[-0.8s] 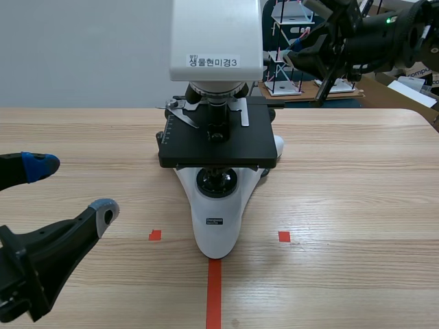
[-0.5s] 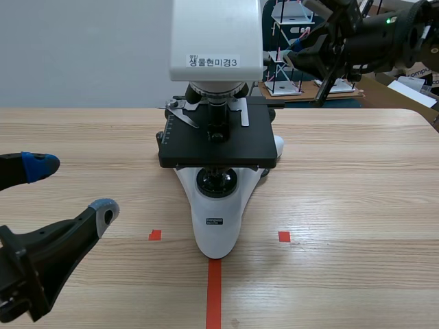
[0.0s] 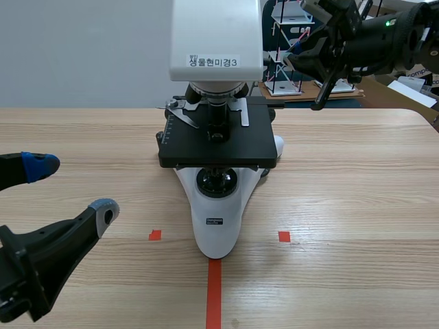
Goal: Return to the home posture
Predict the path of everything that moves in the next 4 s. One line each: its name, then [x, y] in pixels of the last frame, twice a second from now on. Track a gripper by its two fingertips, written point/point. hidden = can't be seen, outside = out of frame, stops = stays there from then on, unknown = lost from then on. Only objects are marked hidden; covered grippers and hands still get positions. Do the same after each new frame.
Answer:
robot's right gripper: [292, 55]/[292, 54] [303, 73]/[322, 50] [335, 134]/[385, 96] [357, 195]/[411, 152] [363, 201]/[422, 156] stops

